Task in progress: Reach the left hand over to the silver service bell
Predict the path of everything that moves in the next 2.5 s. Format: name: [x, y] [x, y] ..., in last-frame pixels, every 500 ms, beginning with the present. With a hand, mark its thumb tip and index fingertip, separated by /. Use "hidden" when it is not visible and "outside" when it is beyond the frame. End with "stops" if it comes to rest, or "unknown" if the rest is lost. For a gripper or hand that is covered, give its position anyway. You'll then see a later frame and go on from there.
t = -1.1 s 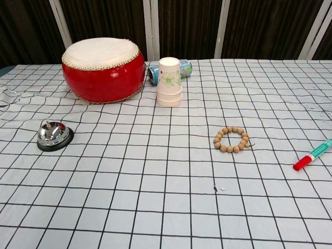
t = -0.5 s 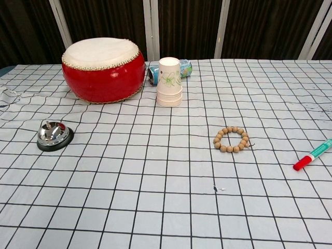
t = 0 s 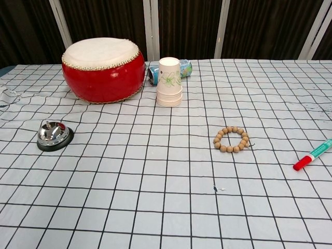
left robot hand: outside [16, 117]/[47, 100] [43, 127]/[70, 113] [49, 130]/[76, 120] [40, 119]/[67, 105] [0, 72]/[24, 49]

